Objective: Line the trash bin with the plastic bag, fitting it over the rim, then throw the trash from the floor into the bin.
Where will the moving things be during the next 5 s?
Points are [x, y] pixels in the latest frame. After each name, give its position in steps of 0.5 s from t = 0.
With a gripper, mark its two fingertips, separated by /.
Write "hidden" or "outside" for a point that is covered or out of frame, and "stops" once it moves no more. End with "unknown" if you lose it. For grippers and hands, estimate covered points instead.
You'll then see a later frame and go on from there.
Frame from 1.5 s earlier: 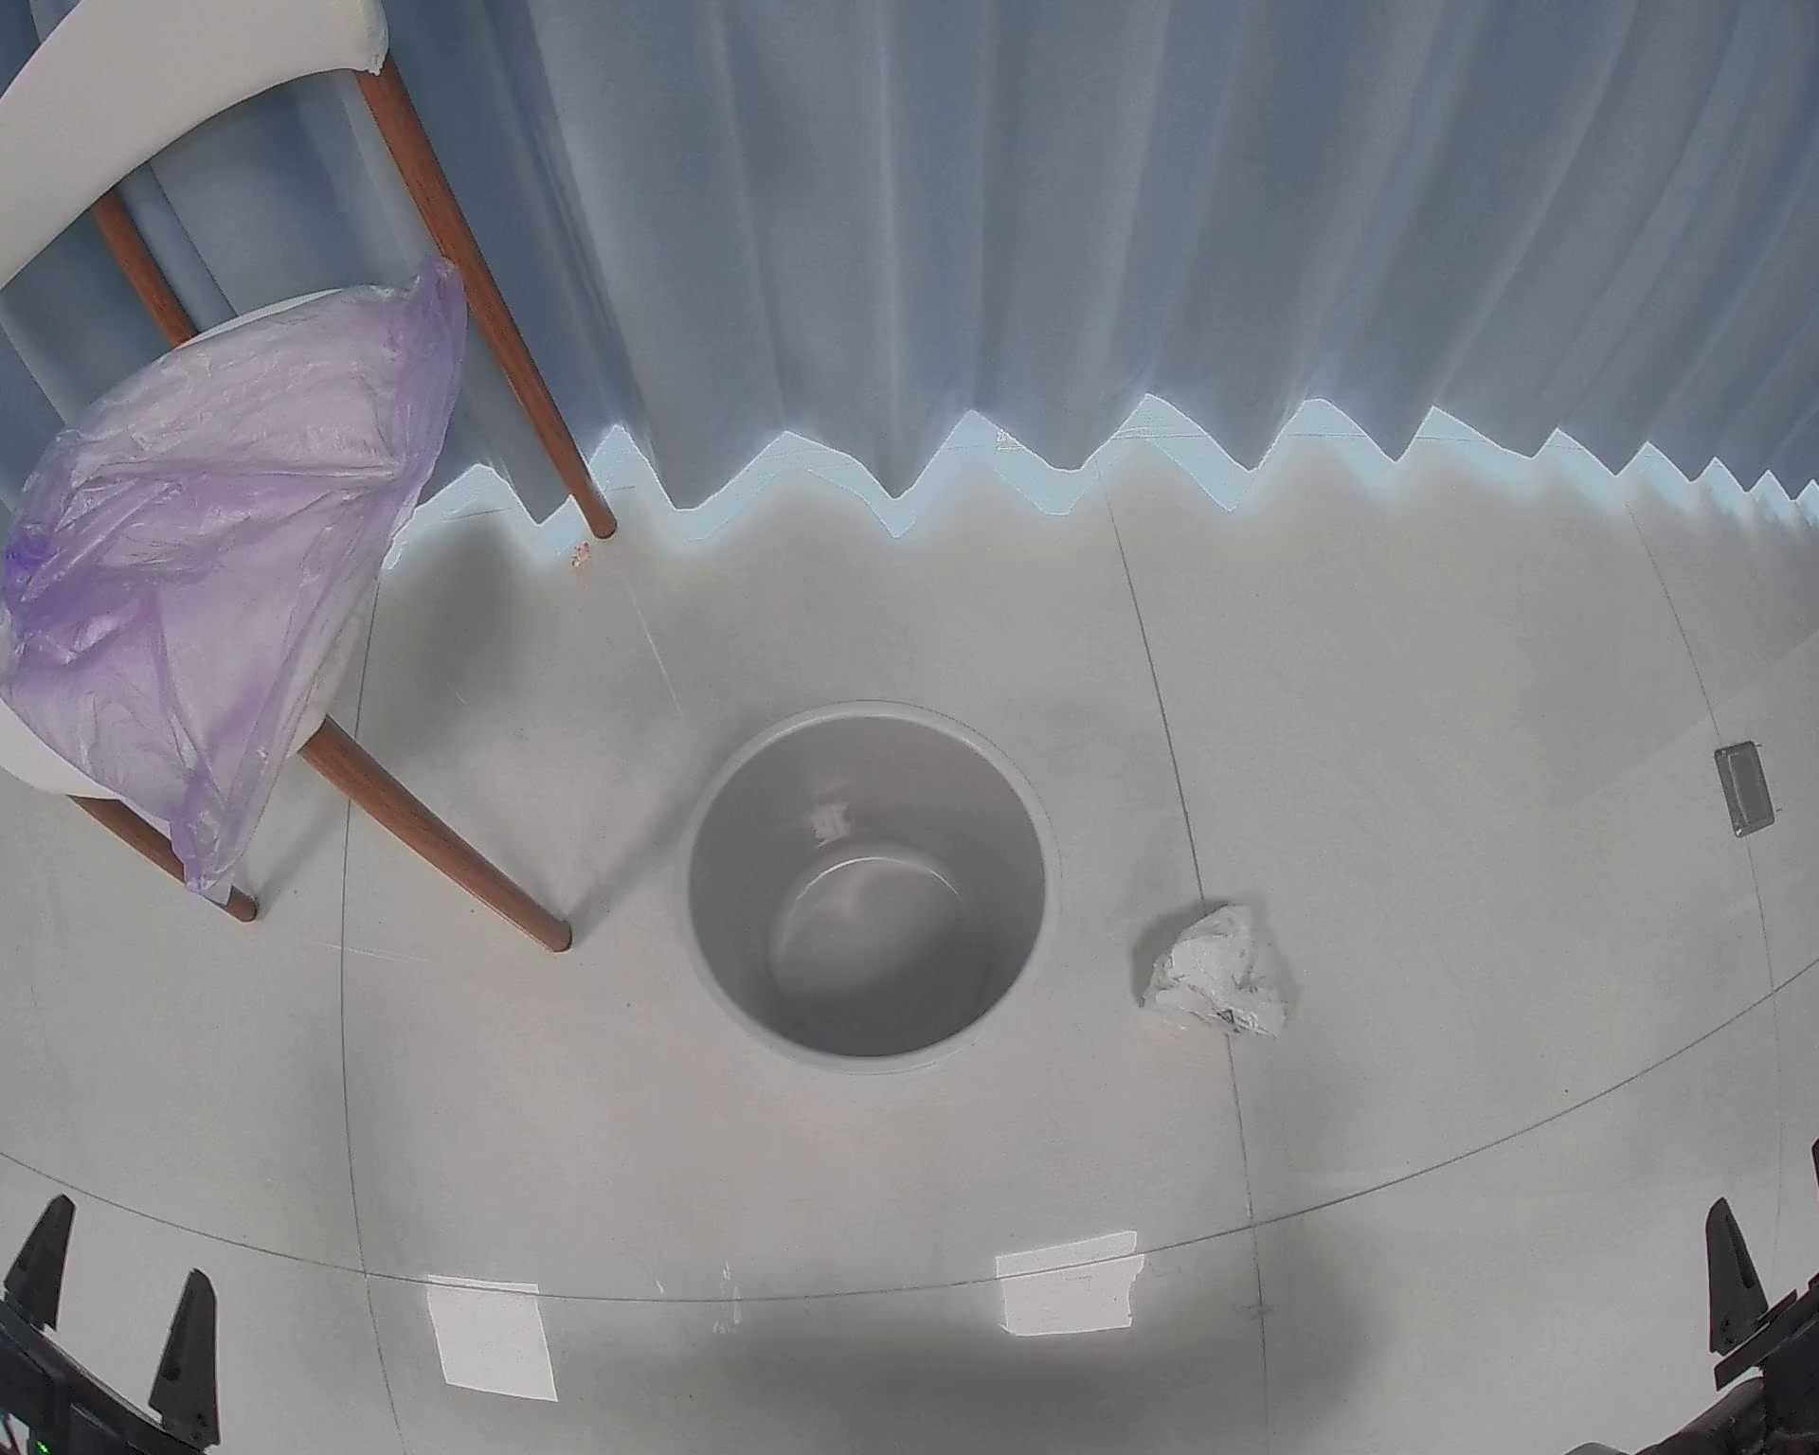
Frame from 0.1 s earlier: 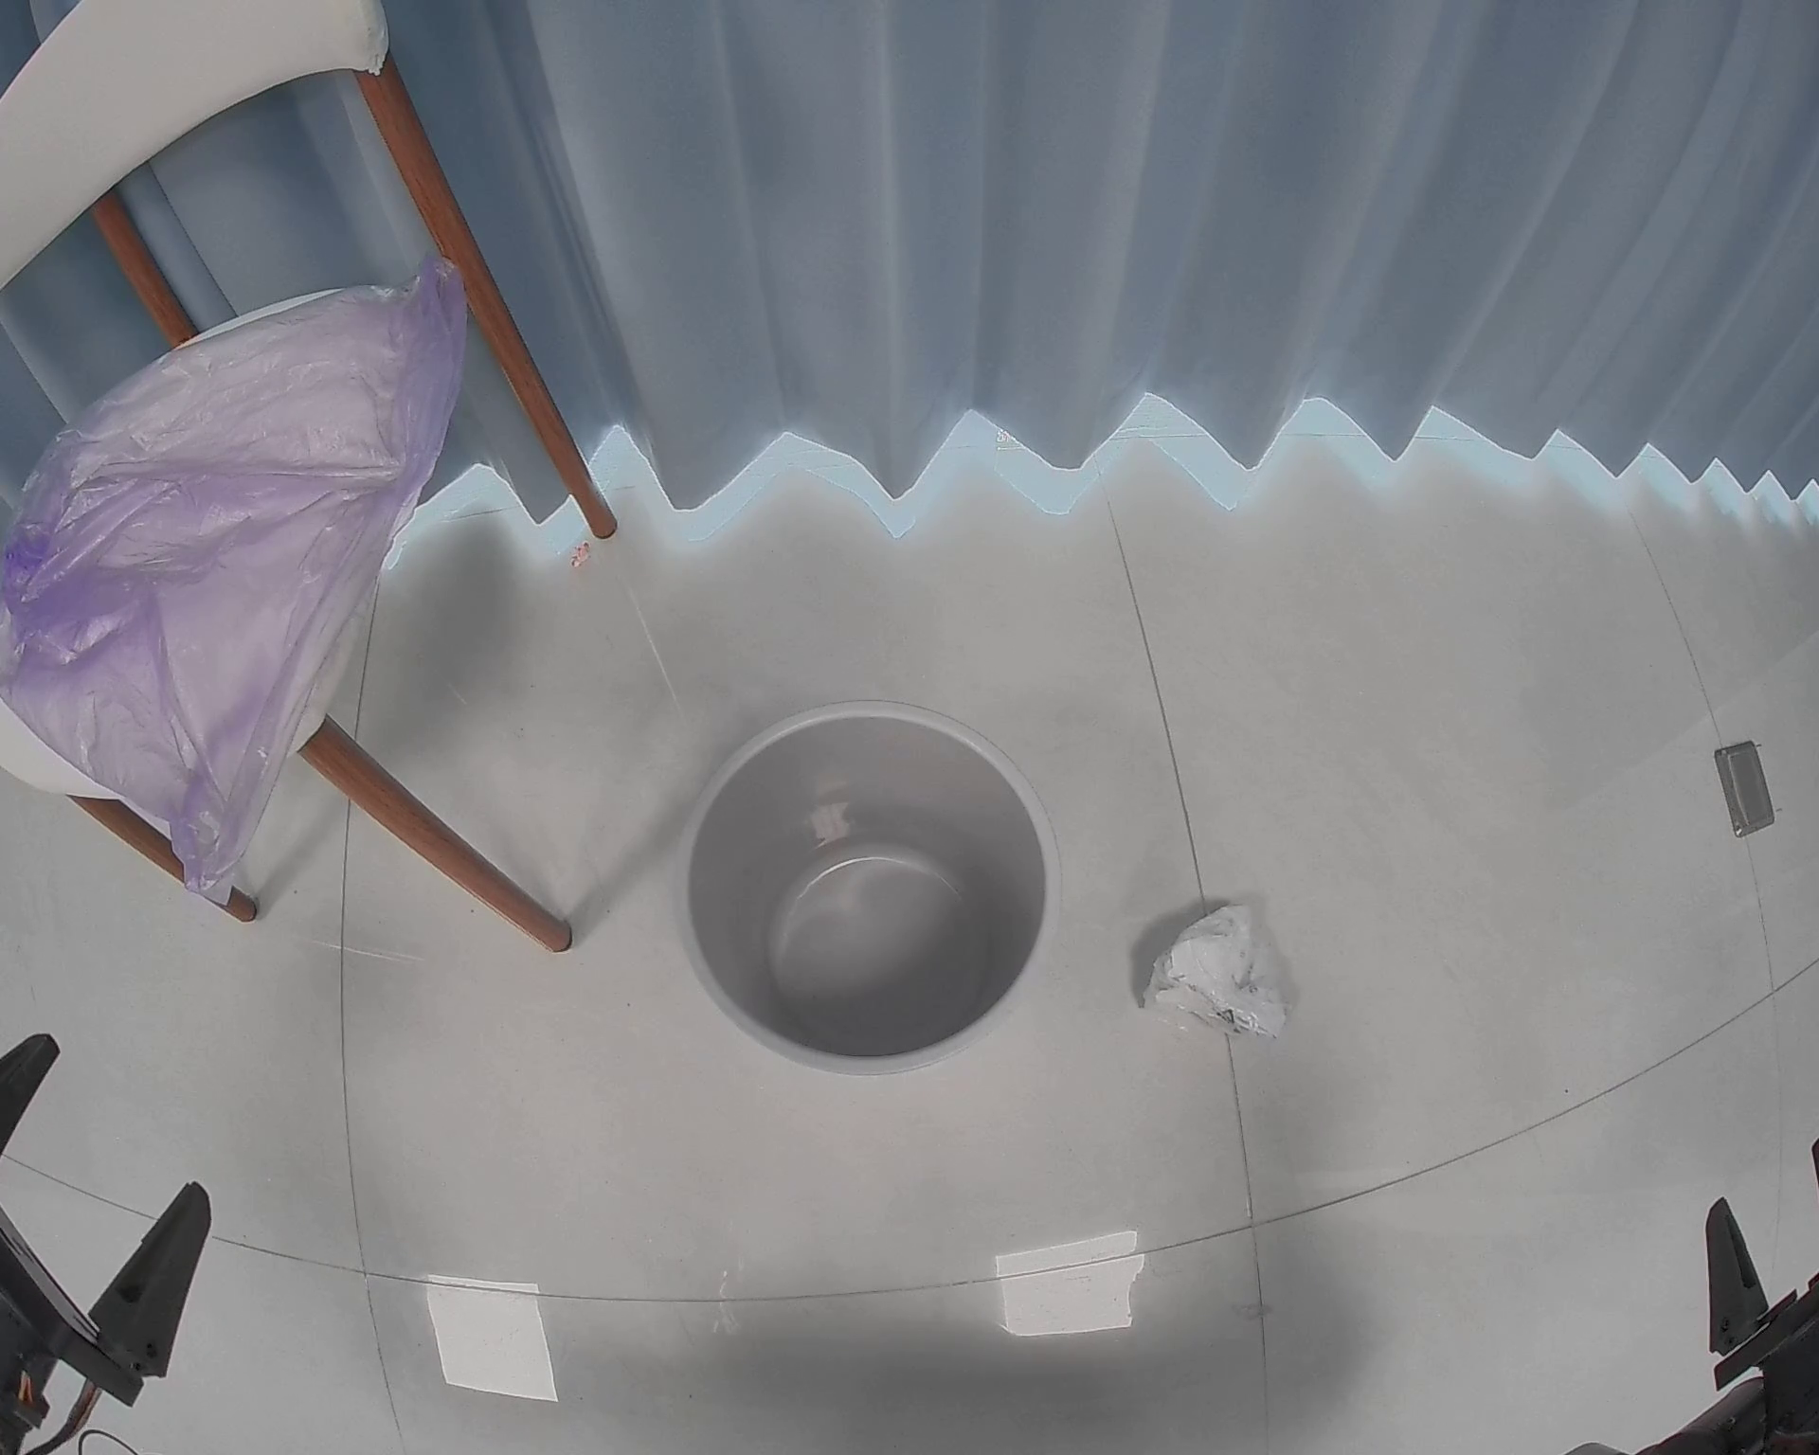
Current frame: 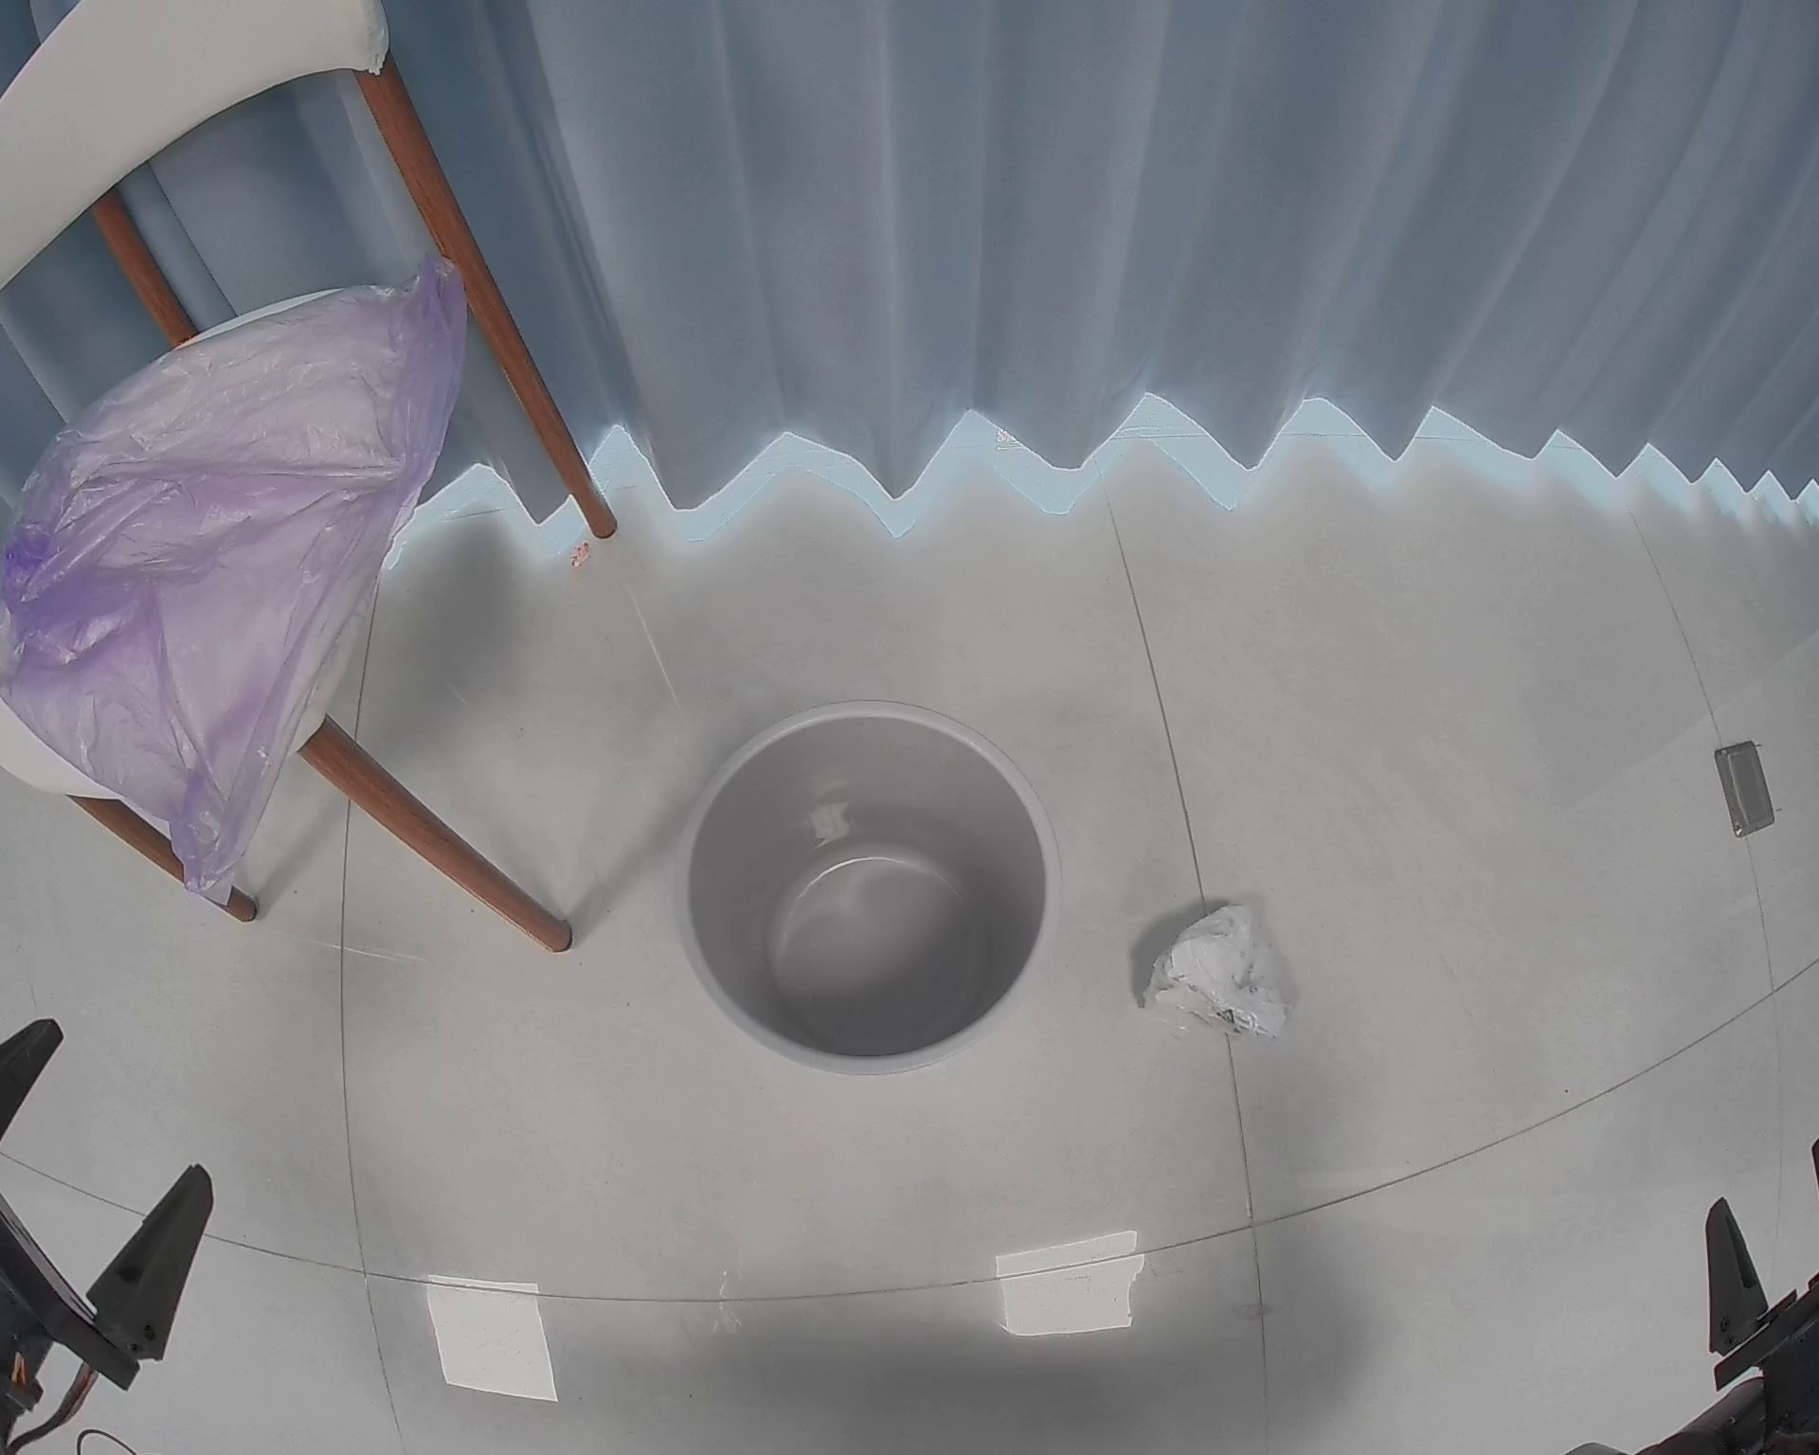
purple plastic bag: [227, 554] [227, 554] [227, 554] [228, 554] [230, 553] [233, 552] [233, 554] [233, 534] [278, 503] [410, 555] [542, 607]
robot's left gripper: [55, 1028]/[196, 1174] [57, 849]/[189, 971] [110, 718]/[249, 848] [184, 629]/[318, 775] [233, 548]/[355, 695] [231, 533]/[352, 658] [267, 594]/[313, 641] [270, 571]/[277, 575] [306, 523]/[312, 525] [453, 459]/[460, 461] [646, 595]/[655, 601]

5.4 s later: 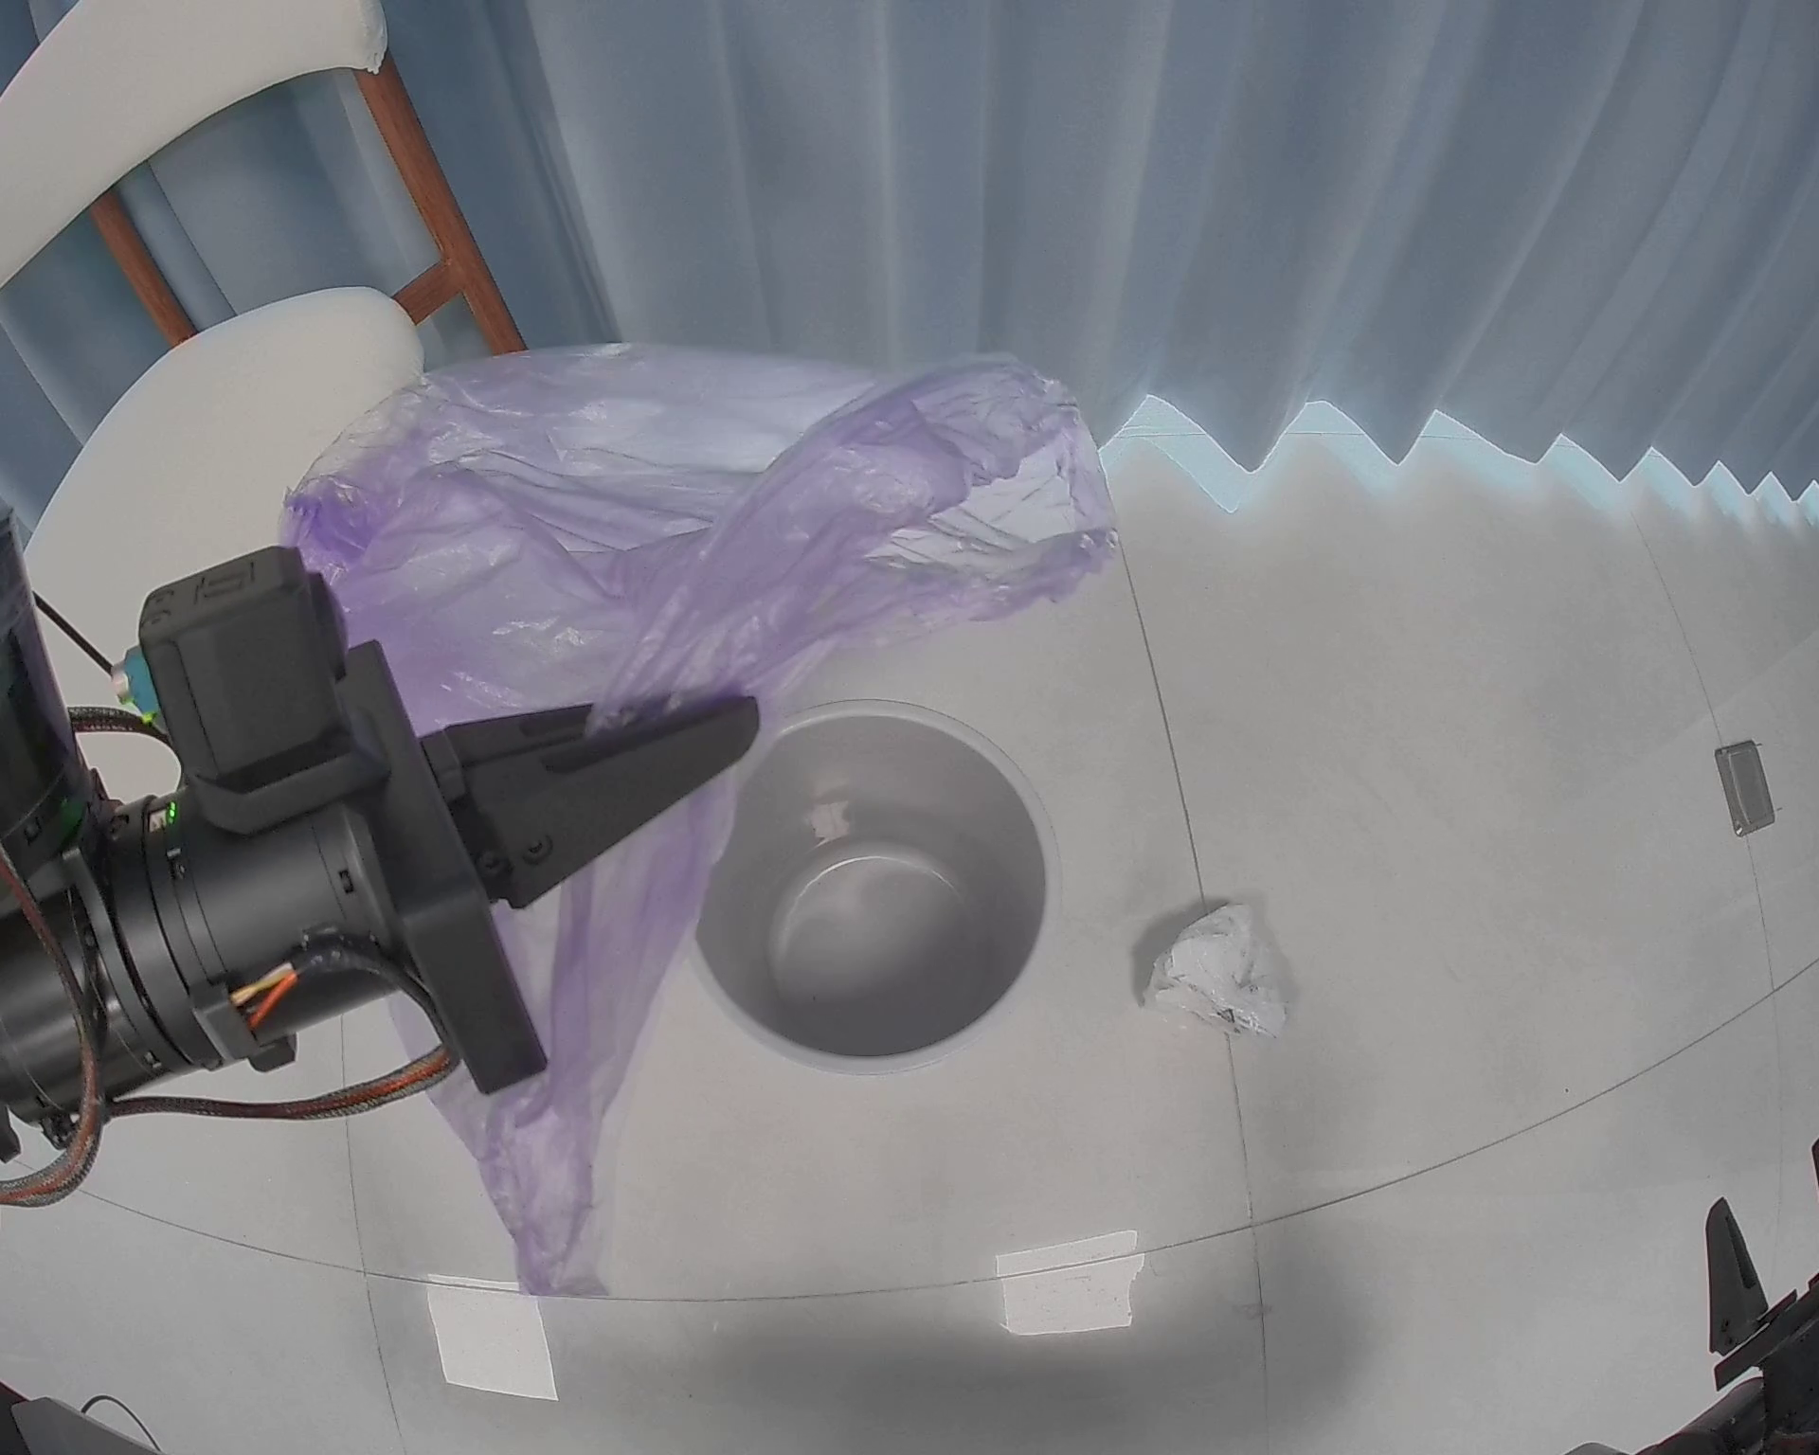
purple plastic bag: [648, 648] [738, 695] [828, 743] [915, 717] [915, 681] [845, 683] [765, 695] [709, 651] [714, 633] [764, 679] [825, 741]
robot's left gripper: [736, 711]/[746, 719] [786, 739]/[797, 750] [698, 747]/[707, 755] [758, 569]/[767, 574] [761, 580]/[770, 582] [659, 601]/[666, 602] [548, 694]/[553, 694] [511, 631]/[516, 630] [587, 574]/[592, 574] [688, 700]/[694, 702] [739, 856]/[745, 859]

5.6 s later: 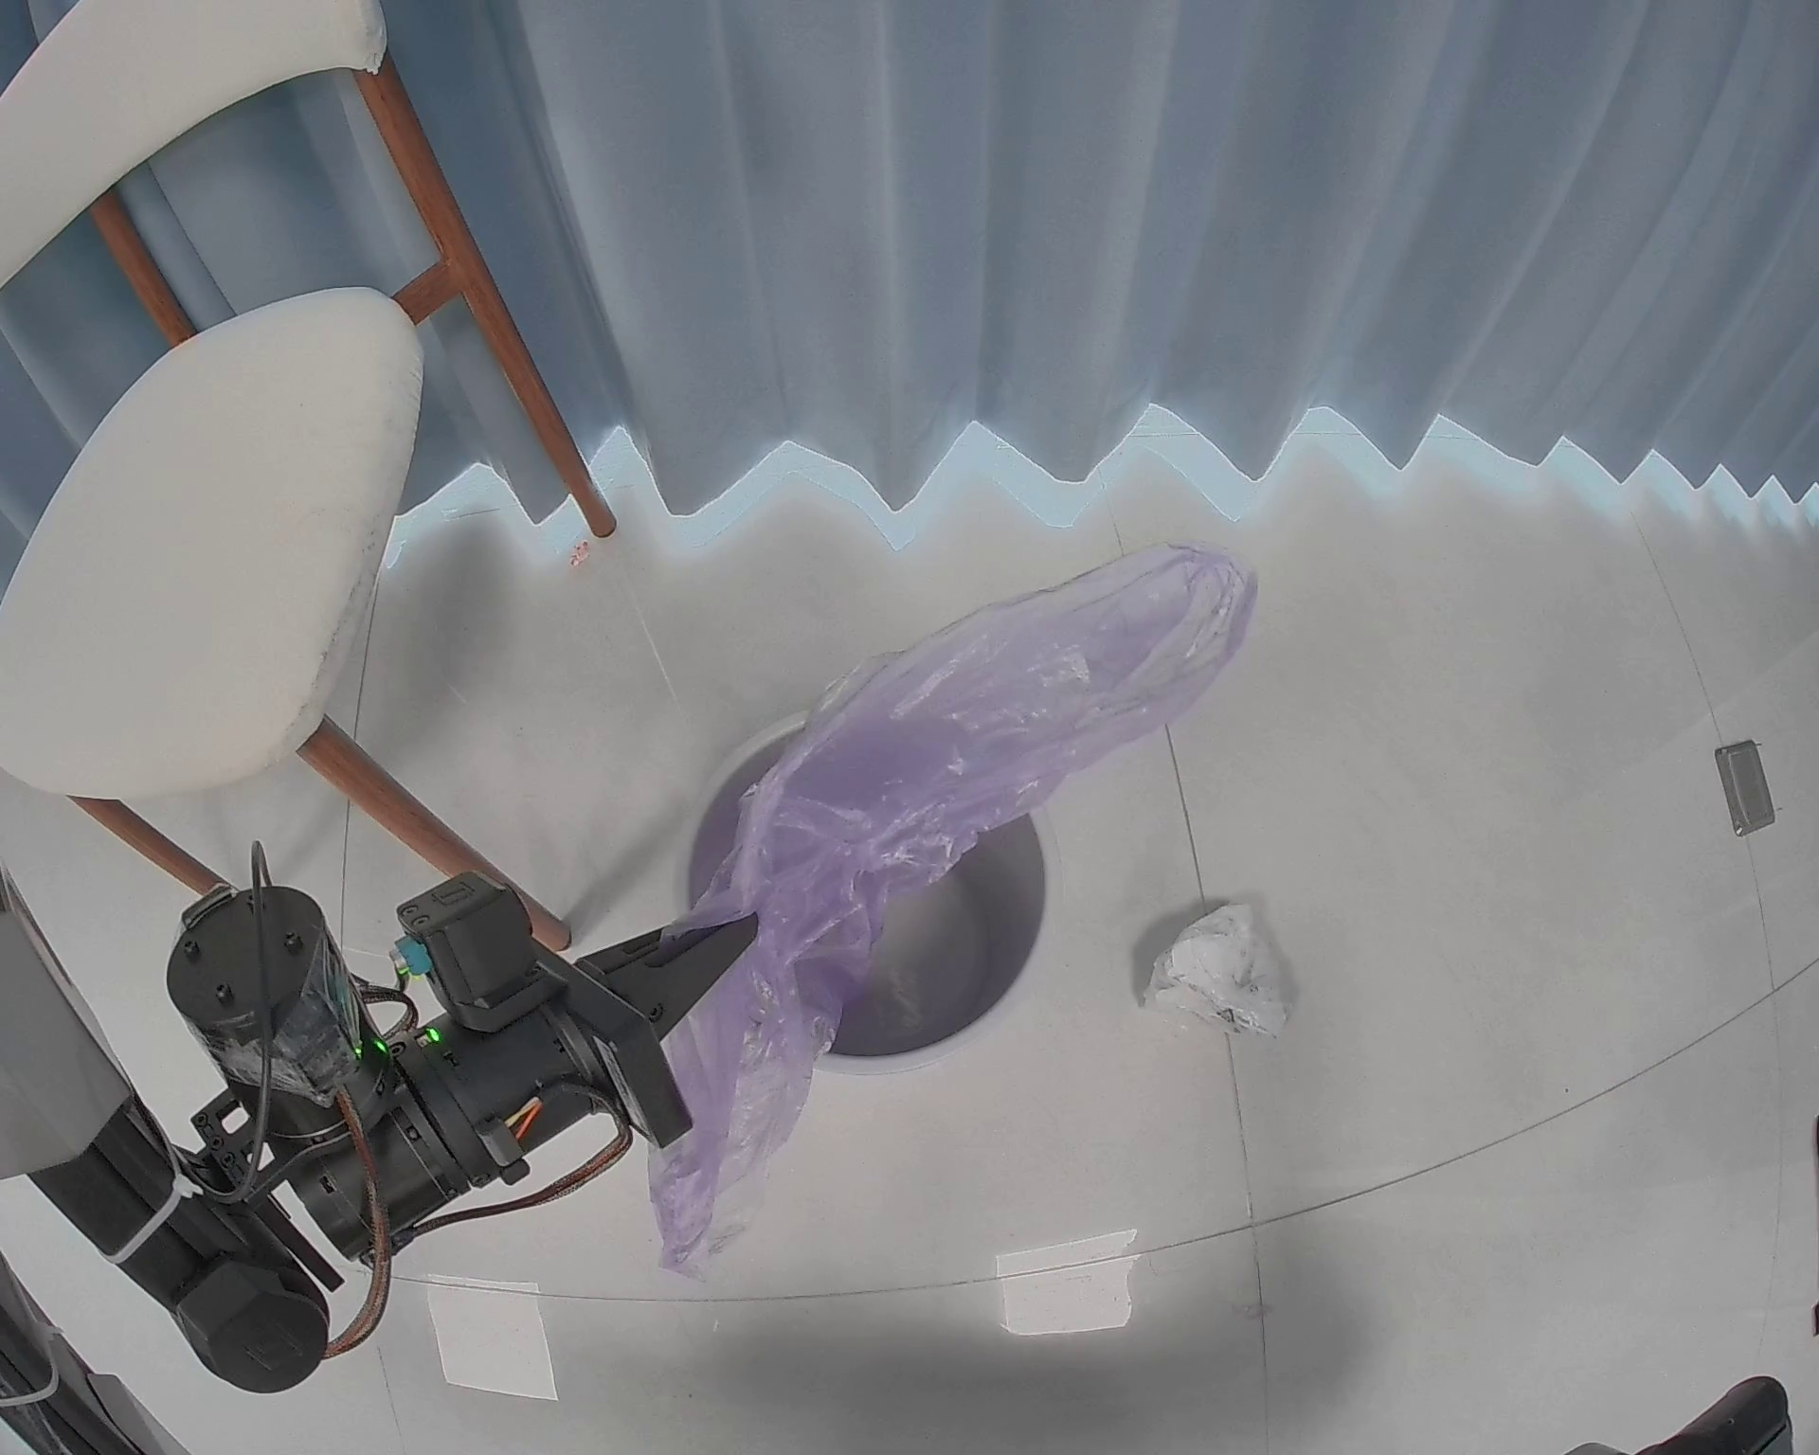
purple plastic bag: [898, 816] [908, 823] [900, 816] [897, 810] [904, 827] [905, 832] [907, 838] [909, 844] [932, 858] [942, 873] [951, 889]
robot's left gripper: [740, 917]/[747, 920] [748, 914]/[755, 918] [738, 920]/[745, 924] [732, 915]/[740, 918] [736, 927]/[744, 931] [739, 935]/[747, 939] [740, 934]/[748, 938] [738, 934]/[746, 938] [686, 935]/[830, 1017] [704, 961]/[843, 1048] [749, 1048]/[887, 1138]
robot's right gripper: outside [1731, 959]/[1732, 1015] [1580, 940]/[1585, 1021] [1372, 775]/[1405, 877] [1205, 751]/[1260, 865] [1124, 712]/[1191, 827] [1111, 748]/[1156, 819] [1127, 774]/[1132, 780] [1163, 741]/[1168, 742] [1156, 791]/[1161, 792] [1130, 804]/[1135, 804]

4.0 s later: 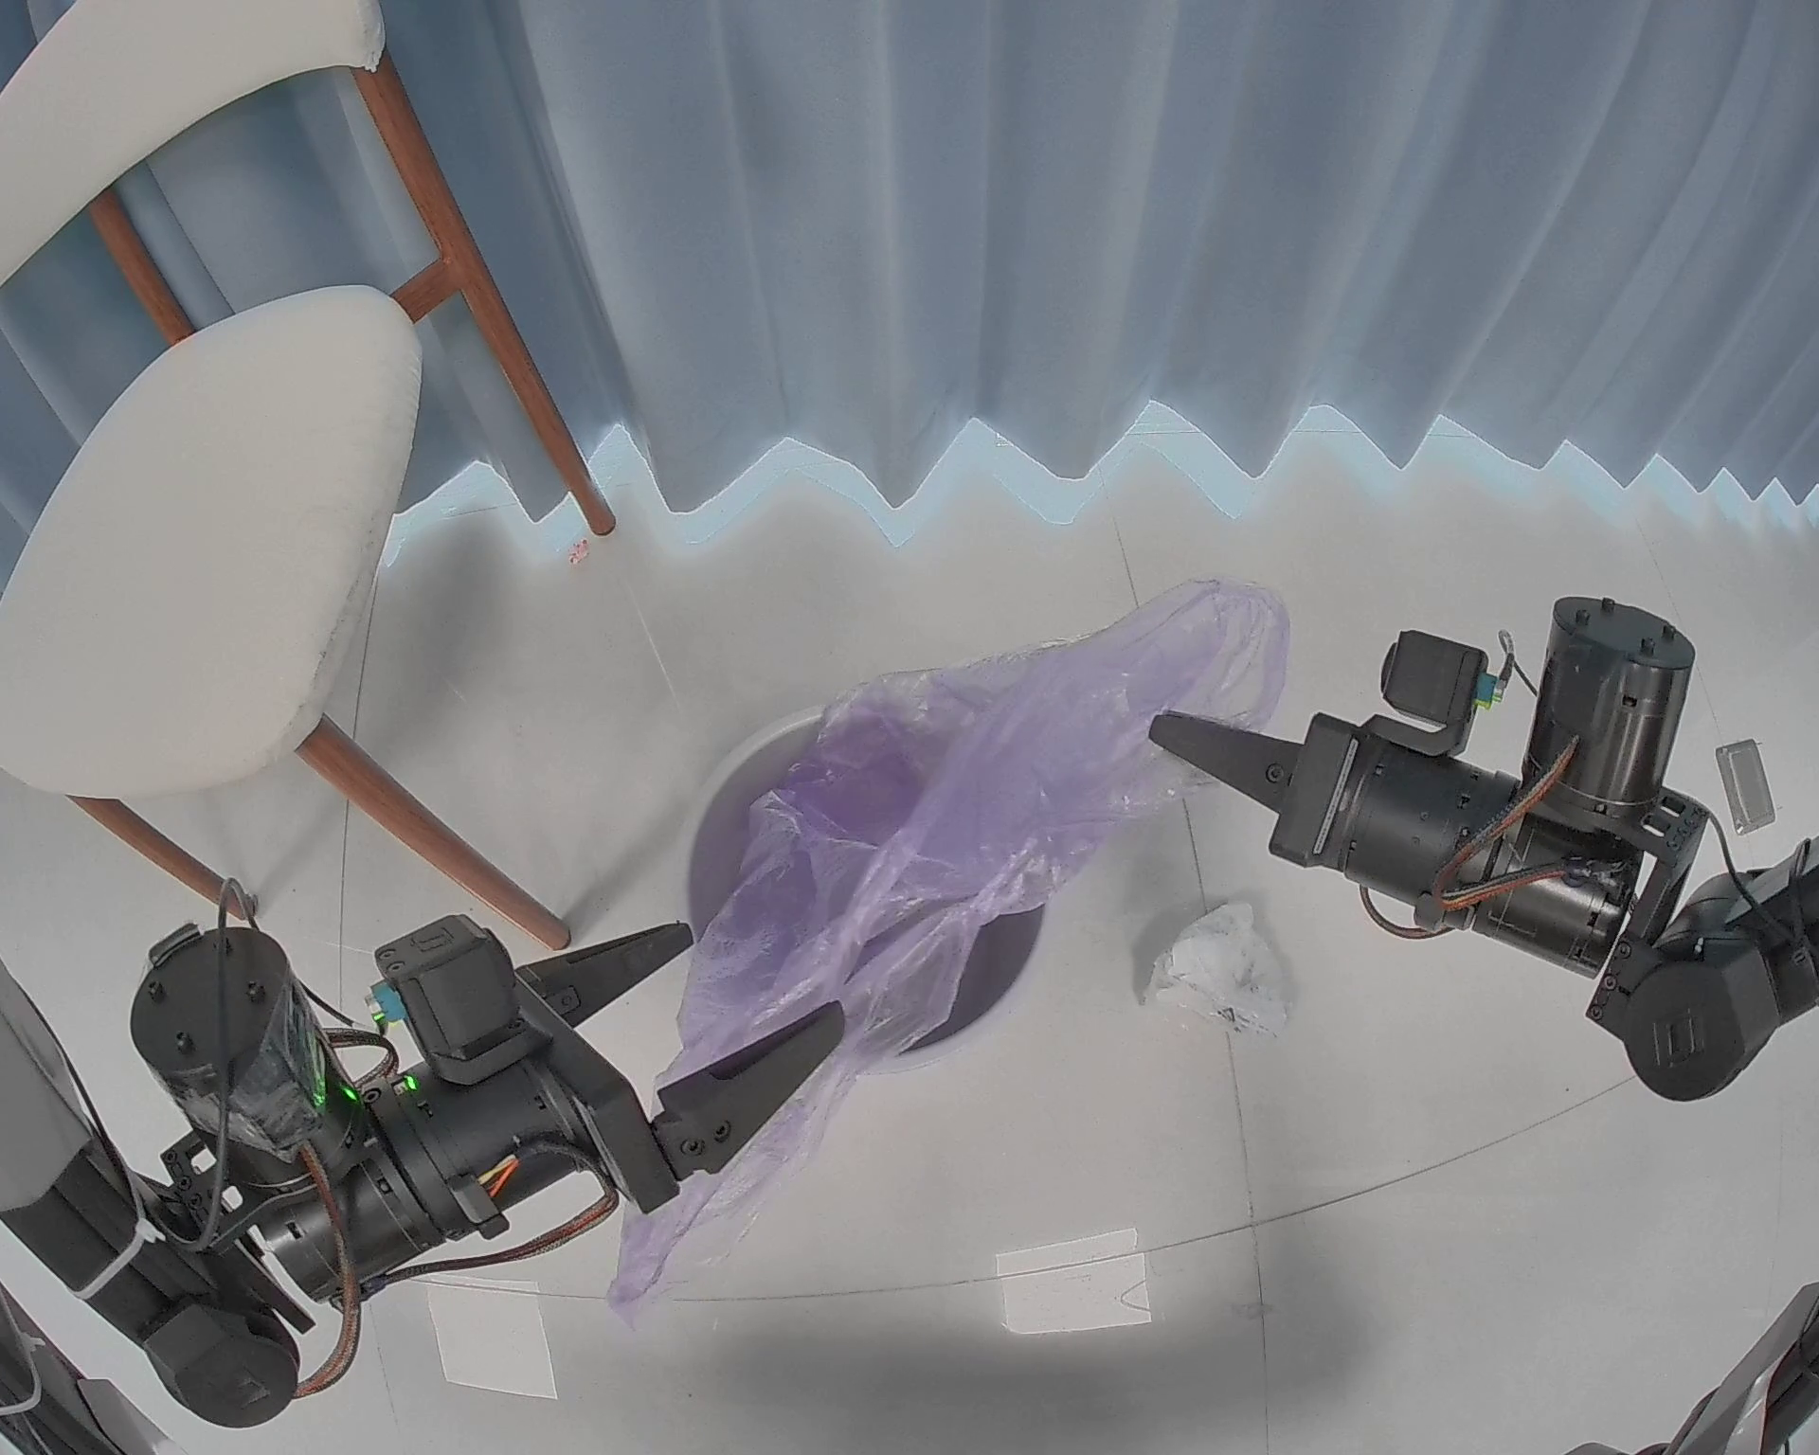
purple plastic bag: [932, 858] [942, 873] [951, 889] [961, 904] [946, 915] [904, 878] [890, 882] [877, 886] [870, 912] [874, 989] [875, 1026]
robot's left gripper: [686, 935]/[830, 1017] [704, 961]/[843, 1048] [749, 1048]/[887, 1138] [798, 1049]/[815, 1058] [746, 942]/[753, 944] [651, 776]/[657, 776] [628, 747]/[633, 747] [639, 763]/[644, 761] [653, 870]/[659, 869] [672, 873]/[678, 872] [692, 877]/[698, 876]
robot's right gripper: [1163, 741]/[1168, 742] [1156, 791]/[1161, 792] [1130, 804]/[1135, 804] [1130, 803]/[1136, 803] [1130, 842]/[1134, 841] [1194, 810]/[1198, 810] [1178, 727]/[1181, 729] [1115, 607]/[1118, 611] [1105, 692]/[1108, 696] [1119, 708]/[1123, 712] [1116, 766]/[1120, 769]

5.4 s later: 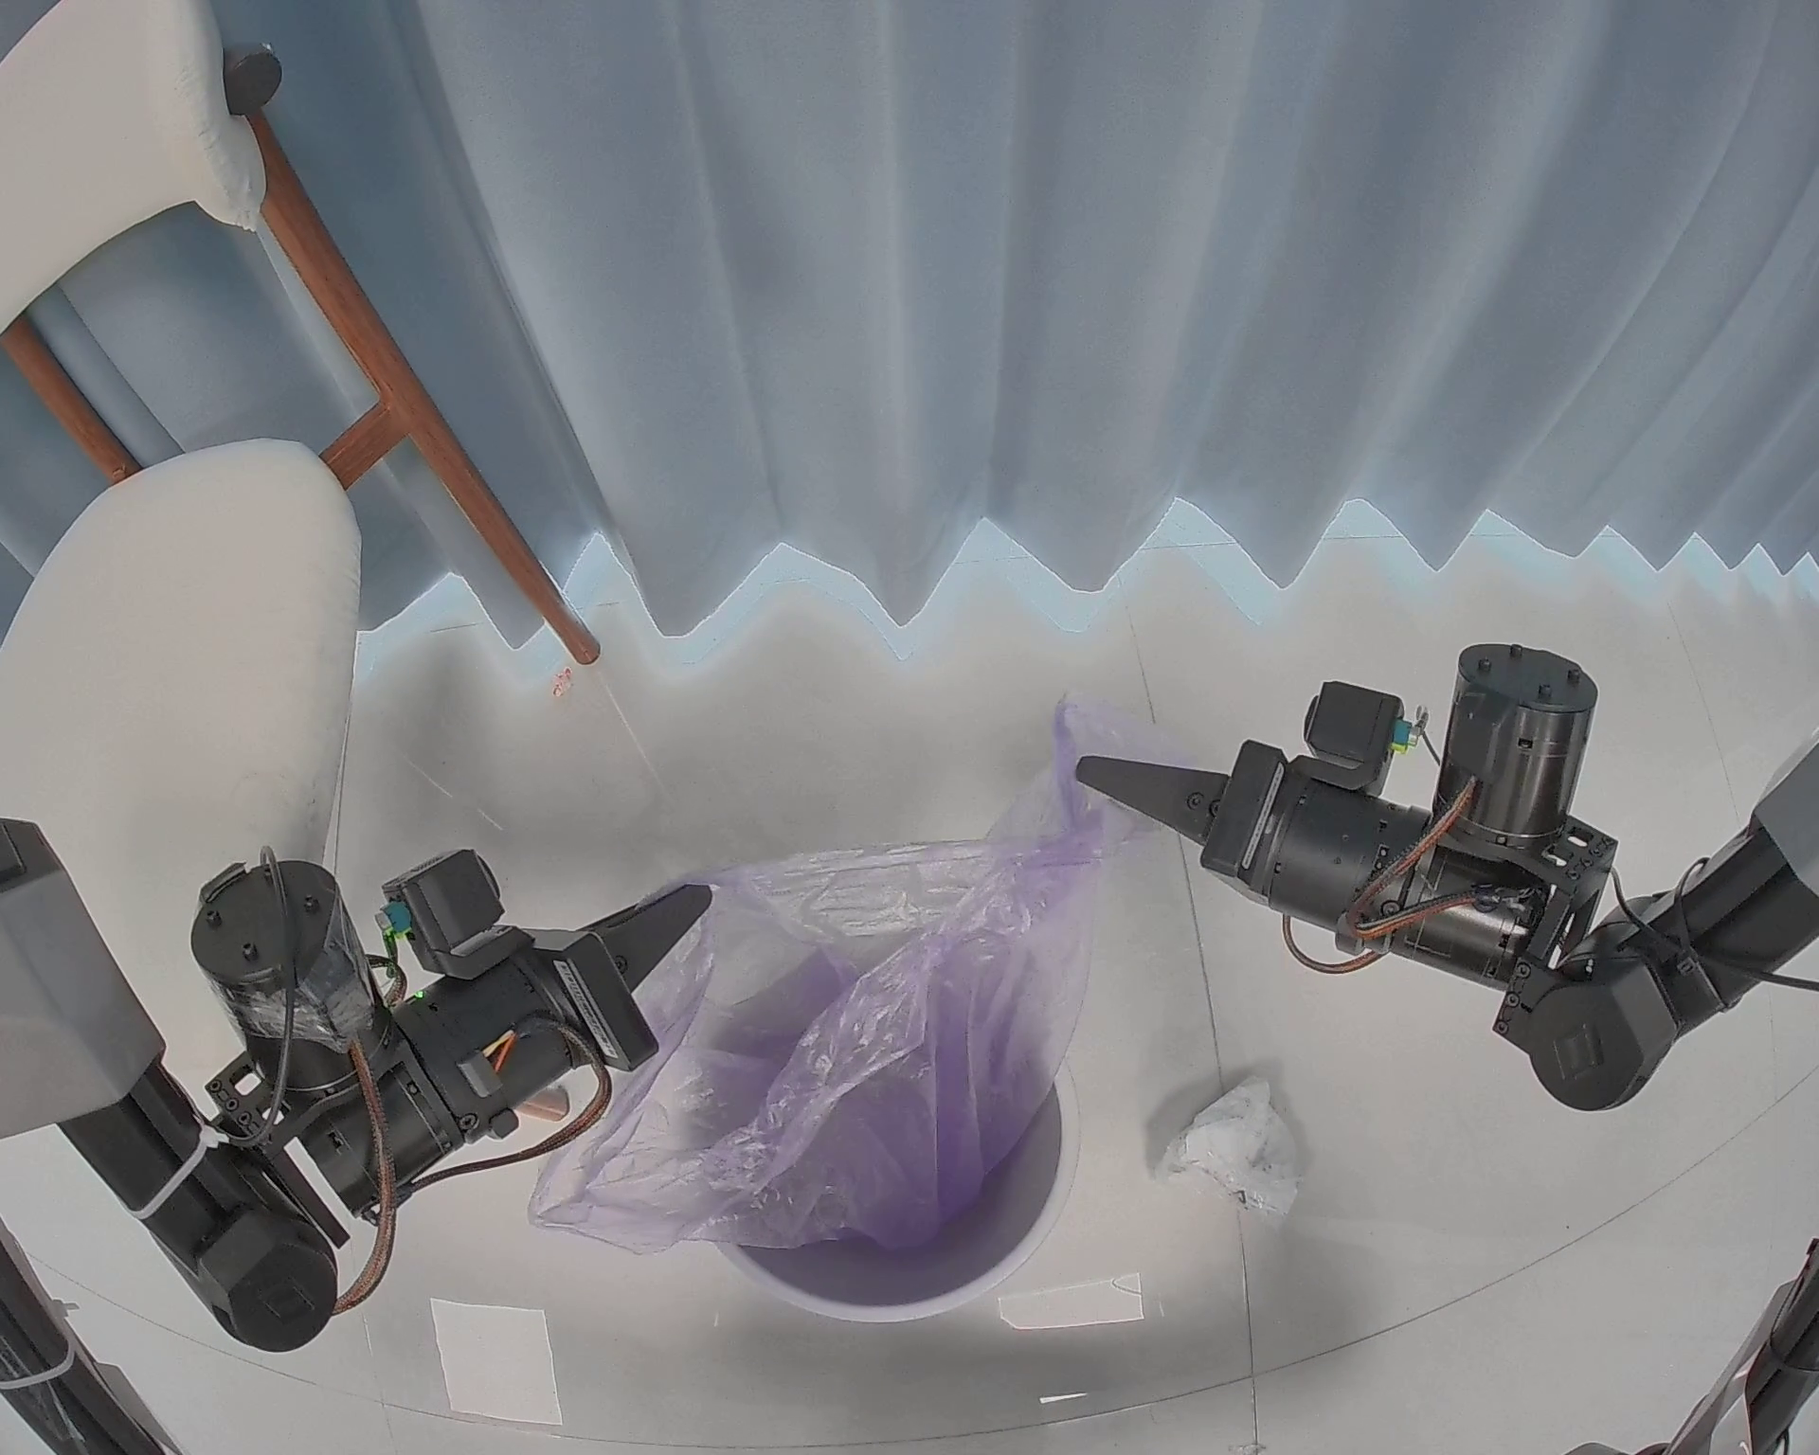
purple plastic bag: [861, 1037] [853, 1061] [861, 1083] [865, 1086] [855, 1074] [884, 1046] [898, 1003] [872, 930] [872, 933] [879, 956] [885, 979]
robot's left gripper: [695, 894]/[701, 893] [694, 897]/[700, 897] [695, 894]/[701, 894] [696, 891]/[702, 891] [685, 876]/[691, 875] [663, 838]/[669, 837] [653, 814]/[658, 813] [653, 831]/[659, 830] [643, 867]/[649, 866] [614, 934]/[620, 932] [584, 987]/[589, 986]
robot's right gripper: [1087, 778]/[1112, 794] [1080, 846]/[1159, 922] [999, 1037]/[1117, 1067] [951, 1167]/[1083, 1177] [950, 1081]/[1079, 1132] [982, 1018]/[1099, 1087] [1060, 1031]/[1070, 1038] [1050, 828]/[1054, 834] [1045, 762]/[1049, 767] [1091, 869]/[1095, 874] [1137, 912]/[1141, 917]

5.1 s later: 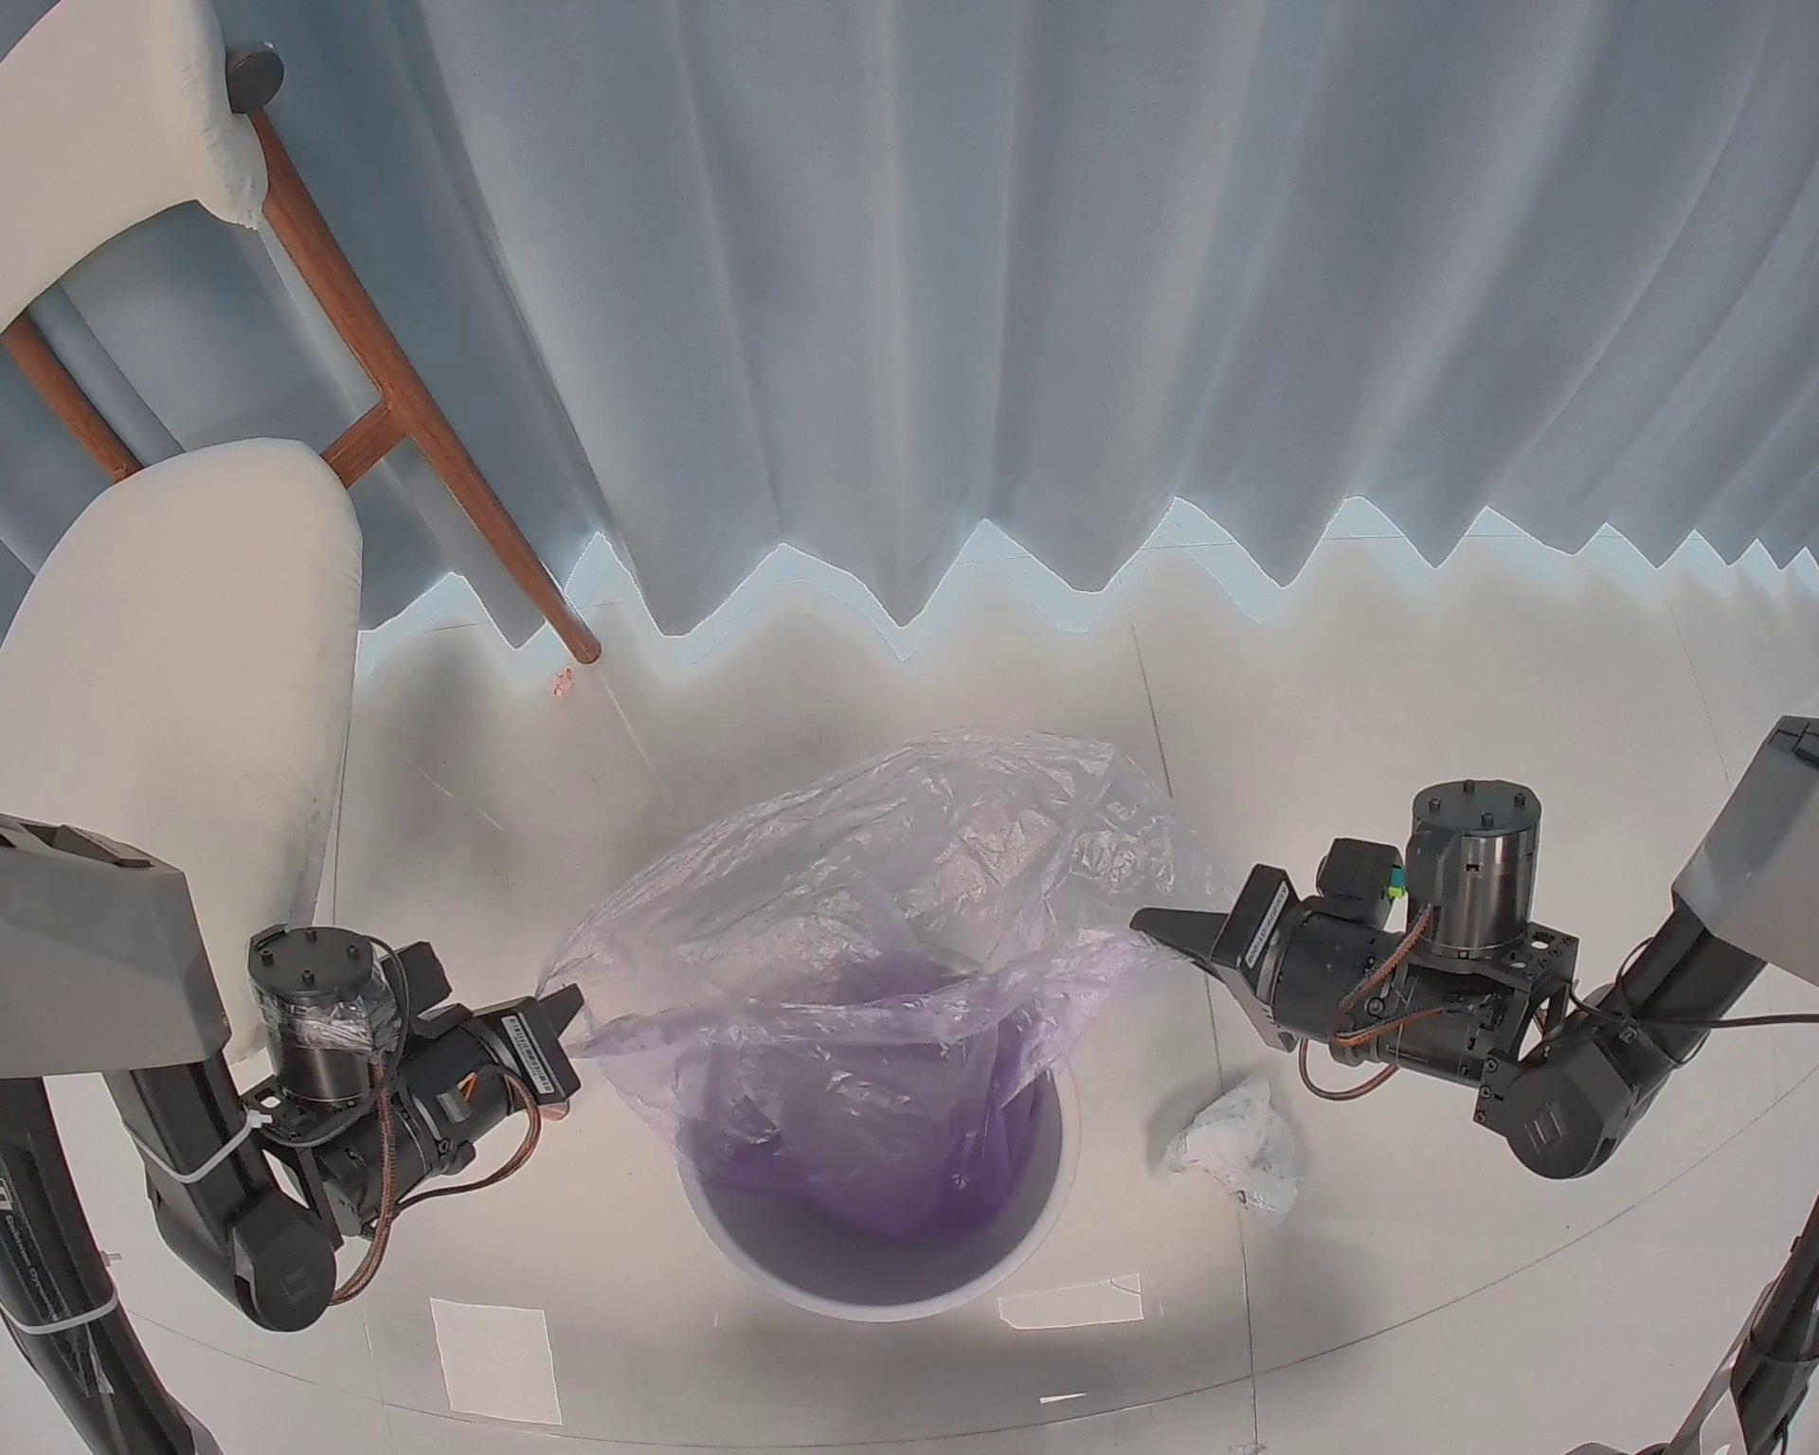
purple plastic bag: [887, 983] [887, 980] [887, 978] [891, 1012] [895, 1046] [898, 1052] [894, 1011] [888, 911] [887, 867] stops
robot's left gripper: [570, 999]/[576, 997] [549, 1090]/[555, 1088] [577, 1042]/[582, 1041] [565, 1100]/[570, 1098] [532, 1116]/[565, 1106] [466, 1036]/[569, 1005] [486, 1023]/[573, 1041] [507, 1032]/[589, 1046] [740, 1074]/[838, 1015] [856, 973]/[957, 895] [816, 882]/[901, 791]
robot's right gripper: [1143, 927]/[1147, 932] [1174, 1012]/[1178, 1016] [1141, 882]/[1144, 887] [1167, 963]/[1170, 968] [1167, 988]/[1171, 993] [1129, 958]/[1198, 1041] [1023, 1030]/[1080, 1136] [1062, 915]/[1123, 1007] [1256, 751]/[1267, 868] [1349, 682]/[1334, 808] [1366, 670]/[1346, 798]

